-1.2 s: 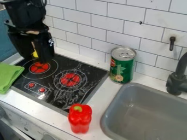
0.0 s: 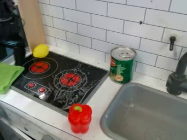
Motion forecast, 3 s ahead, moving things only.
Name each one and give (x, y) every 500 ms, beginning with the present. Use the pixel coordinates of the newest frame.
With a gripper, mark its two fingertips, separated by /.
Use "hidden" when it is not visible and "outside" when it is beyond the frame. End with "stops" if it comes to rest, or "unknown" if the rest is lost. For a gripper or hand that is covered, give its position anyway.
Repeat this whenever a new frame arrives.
green cloth: (2, 77) (2, 77) (2, 77) (6, 78) (27, 82) (41, 96) (42, 97)
black robot gripper: (1, 61)/(20, 66) (0, 64)/(1, 67) (0, 80)/(3, 82) (4, 87)/(10, 87) (21, 87)/(37, 84) (47, 107)/(66, 107) (36, 88)/(56, 88)

